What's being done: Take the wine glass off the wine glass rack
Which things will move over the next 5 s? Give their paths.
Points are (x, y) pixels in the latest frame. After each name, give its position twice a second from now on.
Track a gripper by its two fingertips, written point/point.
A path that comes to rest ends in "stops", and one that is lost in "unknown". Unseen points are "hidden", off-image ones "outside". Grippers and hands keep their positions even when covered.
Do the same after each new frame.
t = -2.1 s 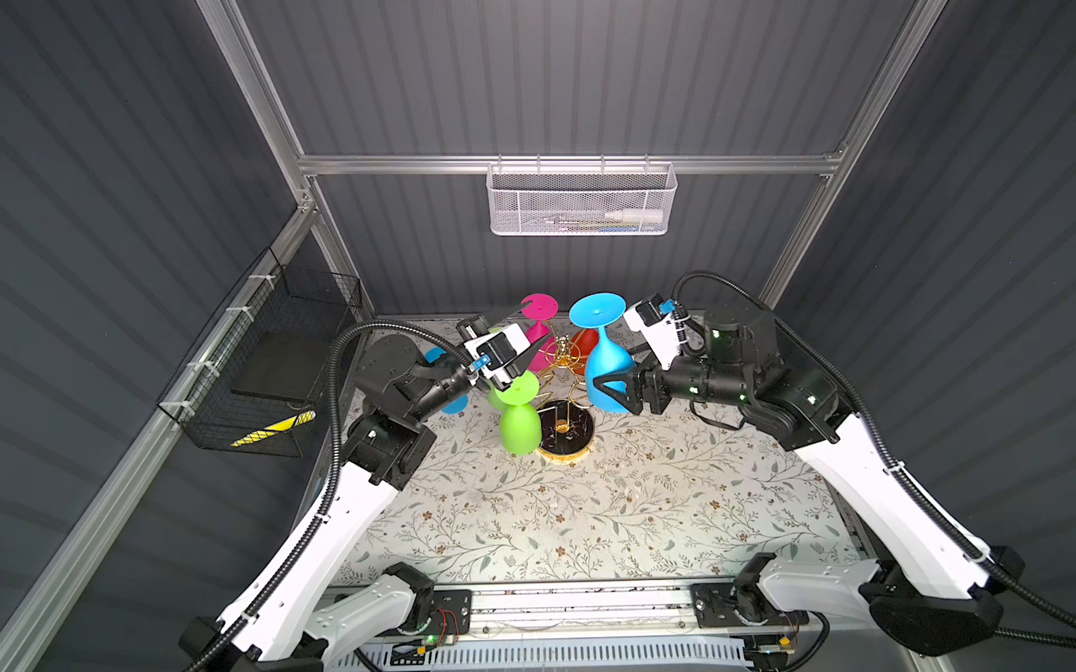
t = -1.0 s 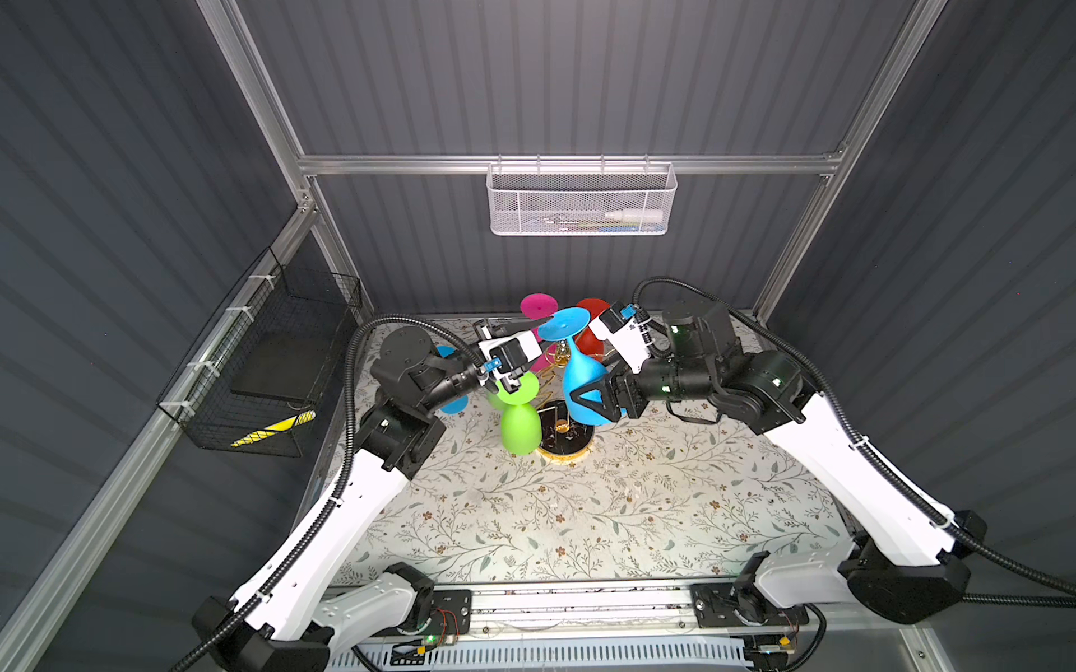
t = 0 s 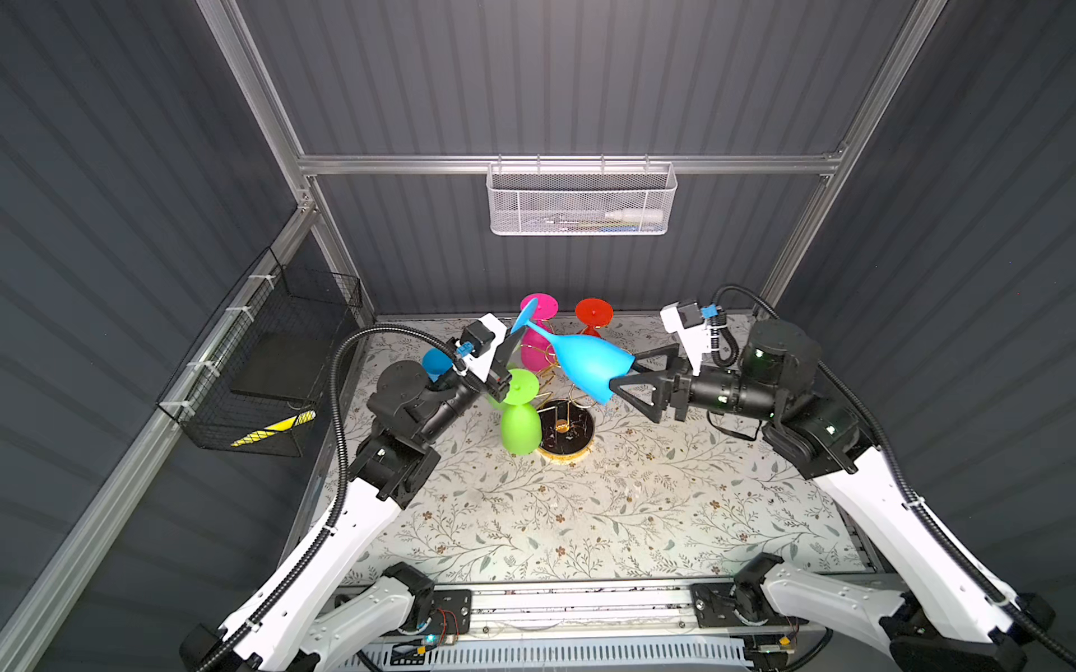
blue plastic wine glass: (580, 358) (571, 343) (570, 340) (574, 337) (633, 334) (697, 338) (674, 360) (654, 351) (647, 356) stops
robot's left gripper: (518, 325)/(519, 326) (503, 323)/(504, 324) (504, 324)/(505, 324) (507, 324)/(508, 324) (469, 313)/(515, 331) (421, 316)/(481, 325) (390, 327)/(453, 327) (391, 337)/(454, 338) (391, 339)/(454, 341) (390, 339)/(452, 340) (389, 339)/(449, 333)
robot's right gripper: (609, 383)/(624, 359) (637, 385)/(651, 361) (613, 348)/(624, 337) (602, 338)/(603, 338) (658, 325)/(659, 325) (746, 348)/(747, 348) (699, 355)/(699, 355) (671, 341)/(671, 341) (664, 351)/(664, 351) (659, 350)/(665, 349) (663, 324)/(685, 324)

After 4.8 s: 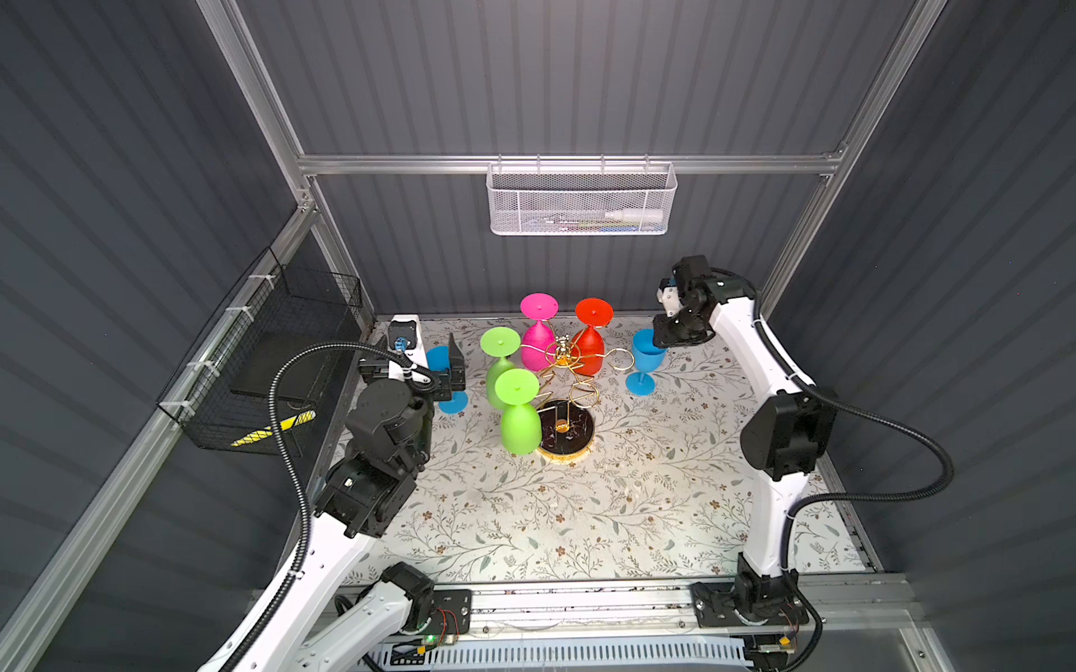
robot's left gripper: (388, 340)/(448, 337) (360, 354)/(408, 335) (409, 382)/(440, 363) (472, 400)/(485, 386) (488, 390)/(498, 381) (504, 392)/(510, 386) (507, 387)/(508, 385) (508, 387)/(508, 386) (509, 381)/(509, 380) (511, 376)/(511, 376) (524, 378)/(524, 378)
robot's right gripper: (655, 341)/(672, 339) (666, 326)/(692, 327) (666, 344)/(693, 342) (669, 356)/(697, 353) stops

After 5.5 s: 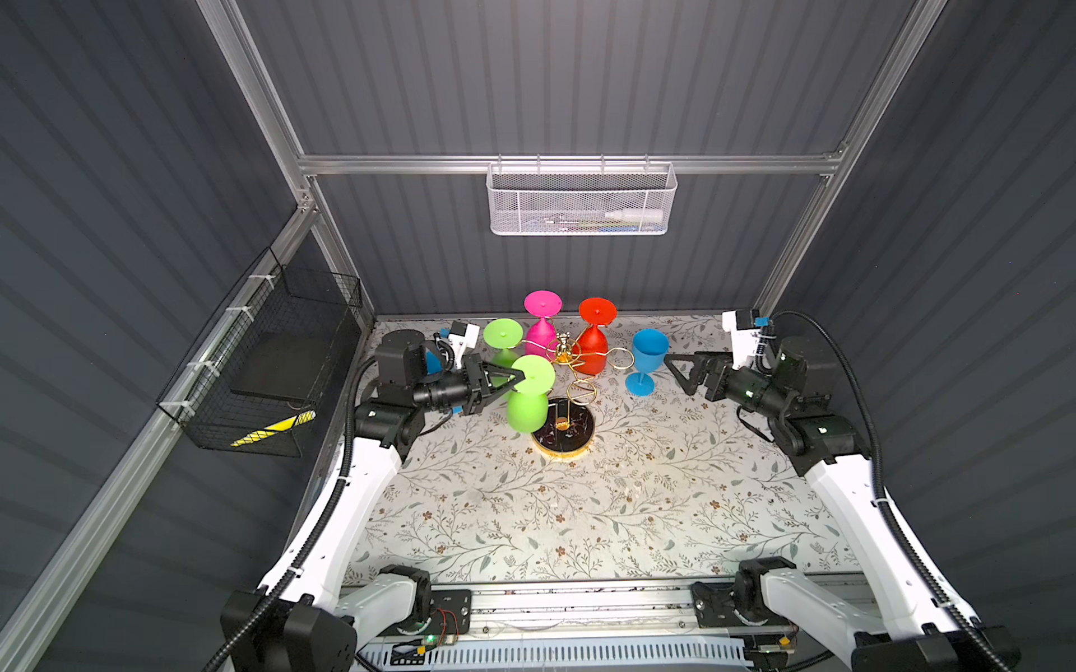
green plastic wine glass: (530, 395) (520, 387) (512, 385) (512, 386) (513, 384) (516, 383) (516, 380) (513, 374) (505, 369) (497, 354) (490, 338)
robot's left gripper: (522, 375)/(523, 374) (517, 368)/(517, 368) (509, 367)/(509, 366) (511, 367)/(512, 367) (517, 366)/(517, 365) (522, 364)/(523, 364) (522, 361)/(523, 360) (521, 356)/(522, 356) (508, 356)/(509, 356) (473, 362)/(474, 362) (477, 327)/(478, 327)

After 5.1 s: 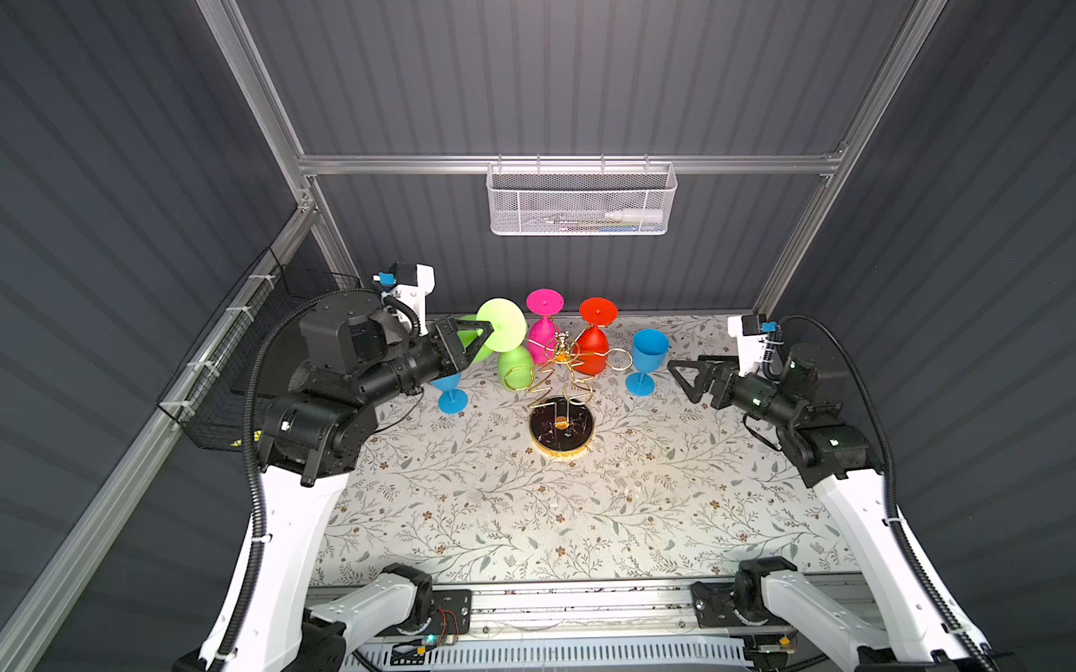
green plastic wine glass: (488, 334) (519, 323) (543, 324) (560, 324) (567, 328) (571, 325) (574, 325) (588, 334) (610, 350) (632, 366) (617, 366)
robot's left gripper: (490, 327)/(490, 327) (518, 318)/(518, 318) (538, 320)/(539, 320) (548, 317)/(548, 317) (551, 319)/(551, 318) (553, 316)/(553, 316) (554, 315)/(554, 315) (554, 315)/(555, 311) (525, 310)/(544, 322) (528, 308)/(548, 336) (557, 313)/(573, 343)
robot's right gripper: (669, 363)/(698, 357) (667, 362)/(693, 343) (644, 363)/(666, 328) (621, 361)/(643, 319) (591, 363)/(612, 313) (564, 354)/(583, 304) (556, 348)/(572, 307) (569, 355)/(586, 317) (615, 376)/(637, 346) (615, 385)/(638, 366) (600, 384)/(623, 369)

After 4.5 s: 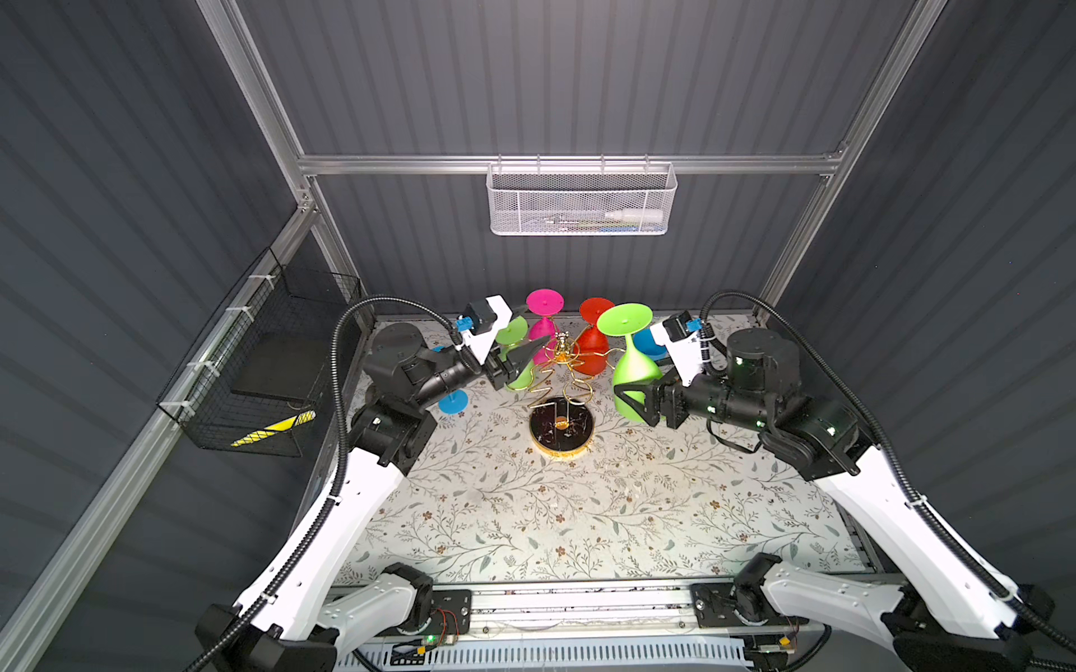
green plastic wine glass: (632, 366) (617, 366) (602, 376) (605, 370) (613, 360) (604, 341) (604, 338) (606, 338) (609, 338) (637, 339) (697, 356)
robot's left gripper: (528, 308)/(548, 336) (557, 312)/(573, 343) (570, 311)/(583, 337) (576, 323)/(578, 329) (569, 313)/(570, 314) (544, 303)/(546, 303) (544, 303)/(545, 304) (545, 307)/(546, 308) (546, 308)/(547, 308) (523, 298)/(552, 314) (463, 300)/(513, 309)
robot's right gripper: (615, 385)/(638, 366) (600, 384)/(623, 369) (584, 393)/(606, 377) (584, 391)/(606, 375) (604, 392)/(631, 368) (645, 389)/(668, 368) (642, 368)/(661, 355) (643, 353)/(659, 344) (636, 346)/(636, 345) (657, 343)/(657, 343) (732, 368)/(732, 368)

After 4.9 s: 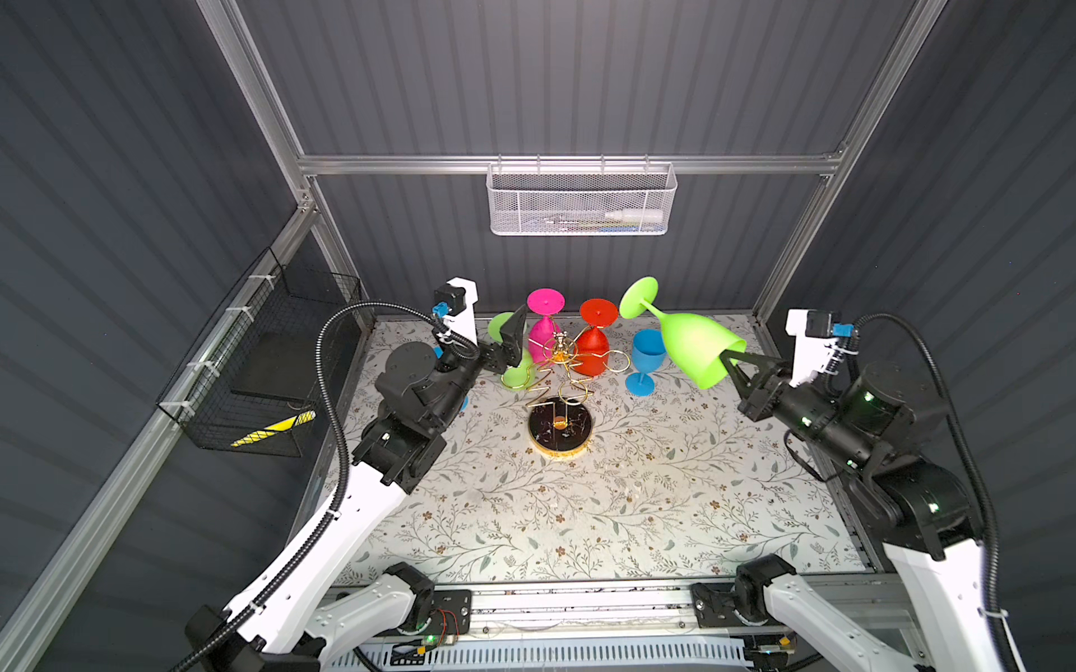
green plastic wine glass: (691, 341) (723, 418) (715, 410) (702, 387) (691, 371) stops
robot's left gripper: (476, 296)/(521, 307) (445, 308)/(499, 312) (424, 321)/(482, 323) (422, 326)/(480, 328) (427, 328)/(483, 330) (401, 332)/(454, 323) (419, 310)/(459, 300) (463, 324)/(485, 314) (479, 321)/(494, 313) (484, 327)/(496, 320) (490, 326)/(494, 324)
robot's right gripper: (721, 353)/(721, 353) (752, 427)/(752, 427) (742, 410)/(742, 410) (723, 377)/(724, 377) (713, 366)/(715, 366) (704, 359)/(720, 360) (715, 344)/(748, 348) (703, 366)/(742, 368) (697, 370)/(734, 371) stops

